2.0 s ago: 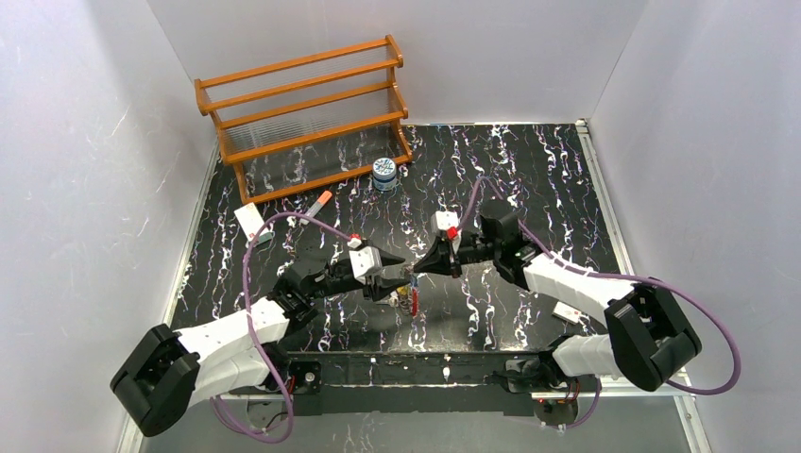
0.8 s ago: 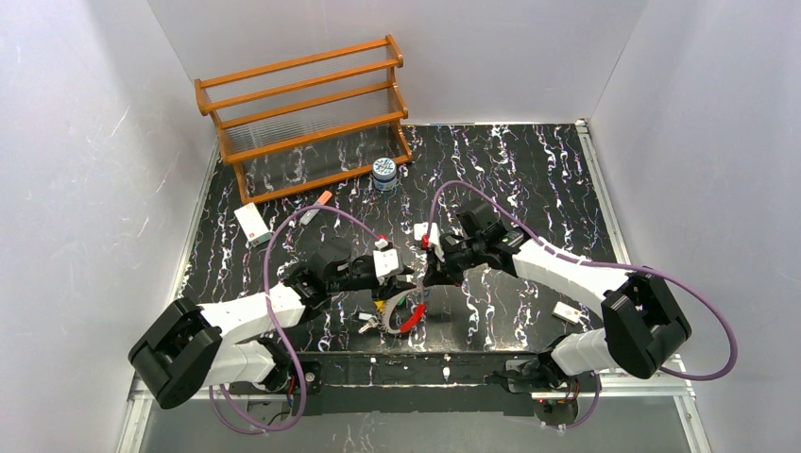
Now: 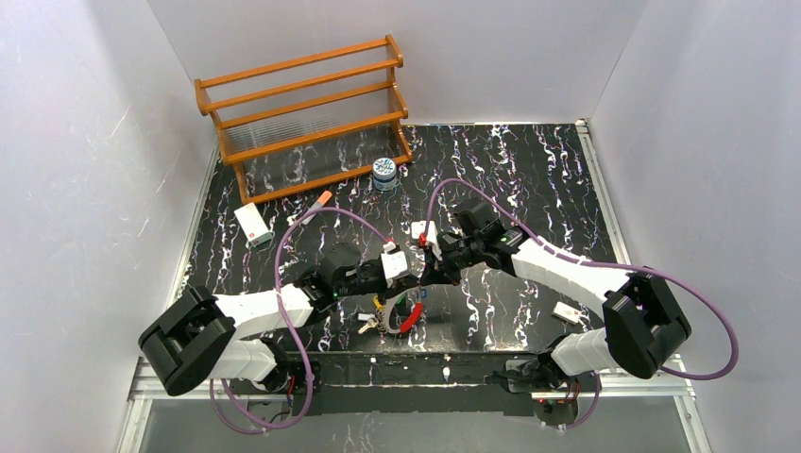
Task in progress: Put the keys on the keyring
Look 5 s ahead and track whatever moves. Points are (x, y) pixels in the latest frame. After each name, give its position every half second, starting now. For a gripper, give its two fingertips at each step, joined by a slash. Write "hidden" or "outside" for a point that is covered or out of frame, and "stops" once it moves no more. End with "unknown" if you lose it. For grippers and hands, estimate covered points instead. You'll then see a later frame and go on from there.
robot's left gripper: (419, 281)/(419, 282) (418, 282)/(418, 282) (413, 287)/(413, 287) (410, 284)/(410, 284) (411, 281)/(411, 281) (411, 281)/(411, 281) (411, 281)/(411, 281) (404, 271)/(410, 283) (404, 273)/(408, 285) (412, 284)/(414, 292) (414, 287)/(415, 292)
robot's right gripper: (420, 283)/(420, 283) (419, 283)/(419, 283) (422, 282)/(423, 257) (422, 282)/(422, 261) (417, 277)/(416, 265) (416, 281)/(414, 271) (412, 278)/(412, 278) (413, 273)/(413, 273) (417, 291)/(417, 291) stops

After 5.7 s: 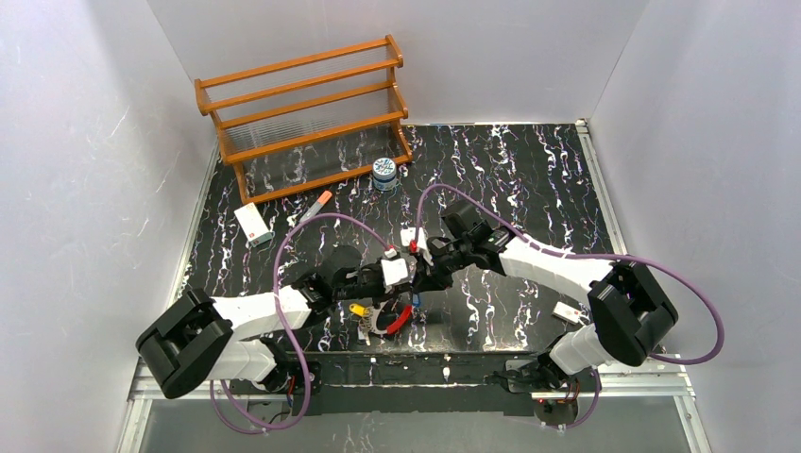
robot's left gripper: (413, 288)/(413, 288) (408, 288)/(408, 288) (406, 284)/(406, 284) (406, 283)/(406, 283) (406, 283)/(406, 283) (407, 283)/(407, 283) (407, 284)/(407, 284) (407, 284)/(407, 284) (403, 274)/(408, 287) (399, 271)/(406, 287) (408, 282)/(411, 292)
robot's right gripper: (412, 292)/(412, 286) (411, 286)/(411, 268) (409, 279)/(408, 272) (410, 280)/(409, 277) (413, 286)/(413, 286) (413, 287)/(412, 273) (409, 286)/(407, 274) (406, 282)/(406, 277) (407, 280)/(407, 280) (418, 287)/(418, 287) (412, 293)/(412, 293)

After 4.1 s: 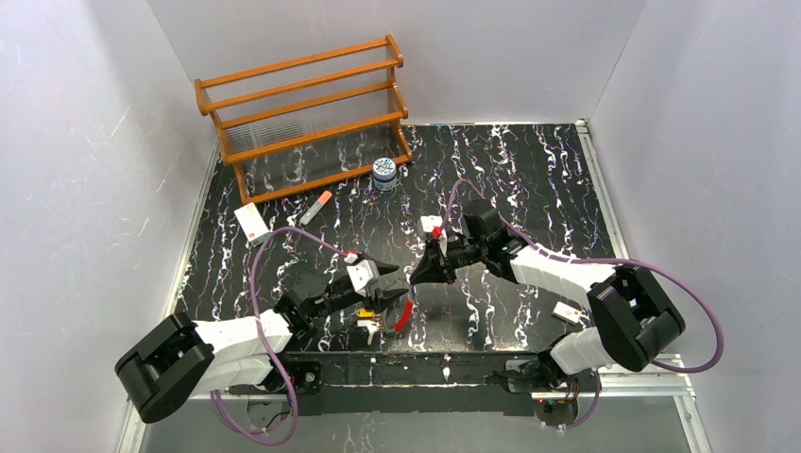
robot's left gripper: (400, 270)/(408, 287) (401, 272)/(408, 286) (408, 285)/(411, 294) (411, 290)/(412, 293) (410, 292)/(411, 294) (410, 292)/(410, 292) (409, 288)/(409, 288) (409, 288)/(409, 288) (415, 281)/(415, 281) (415, 274)/(415, 274) (412, 272)/(412, 272)
robot's right gripper: (409, 281)/(409, 281) (417, 288)/(417, 288) (411, 294)/(411, 294) (410, 292)/(410, 292) (410, 292)/(410, 292) (409, 295)/(408, 282) (417, 288)/(416, 268) (418, 281)/(425, 255) (415, 275)/(428, 257) (421, 264)/(434, 244) (422, 275)/(424, 257)

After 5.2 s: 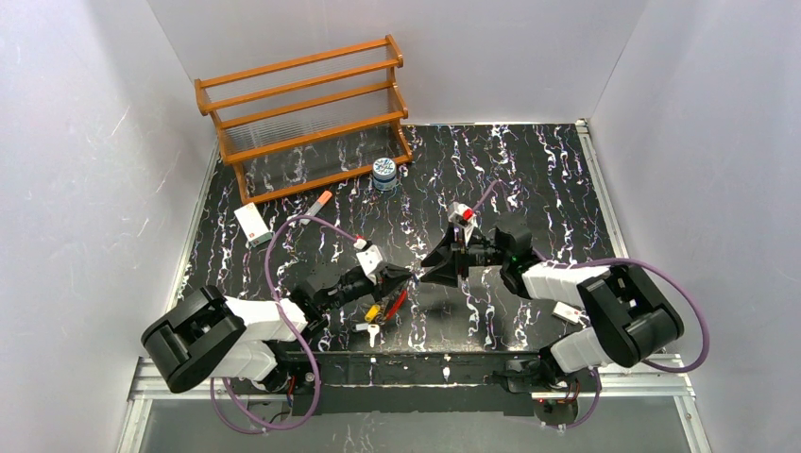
large keyring with red handle: (396, 302) (396, 302) (397, 303) (399, 303) (404, 303) (404, 303) (406, 304) (408, 307) (405, 314) stops
robot's left gripper: (412, 273)/(412, 273) (413, 275)/(413, 275) (413, 273)/(413, 273) (413, 273)/(413, 273) (413, 273)/(413, 273) (414, 274)/(414, 274) (412, 272)/(413, 274) (405, 268)/(411, 281) (417, 282)/(420, 289) (422, 291)/(422, 293) (422, 290)/(422, 290)
robot's right gripper: (420, 278)/(420, 264) (416, 272)/(416, 267) (417, 272)/(417, 272) (418, 276)/(418, 270) (419, 273)/(418, 259) (414, 272)/(413, 267) (414, 273)/(414, 273) (421, 276)/(421, 276) (424, 290)/(424, 290) stops

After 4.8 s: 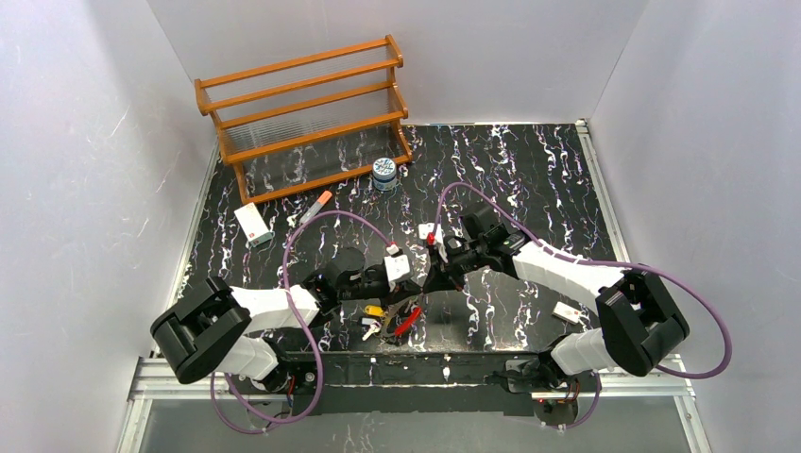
large keyring with red handle: (403, 317) (402, 313) (402, 303) stops
robot's left gripper: (422, 292)/(422, 292) (417, 285)/(417, 285) (414, 281)/(414, 281) (414, 280)/(414, 280) (414, 280)/(414, 280) (414, 280)/(414, 280) (414, 281)/(414, 281) (413, 281)/(413, 281) (414, 281)/(414, 281) (414, 281)/(414, 281) (411, 274)/(415, 282)
robot's right gripper: (422, 290)/(422, 290) (420, 290)/(420, 268) (427, 283)/(427, 268) (426, 286)/(425, 276) (423, 284)/(422, 273) (421, 282)/(421, 280) (421, 283)/(421, 283) (418, 282)/(418, 282) (419, 281)/(418, 264) (414, 282)/(414, 278) (414, 279)/(414, 279)

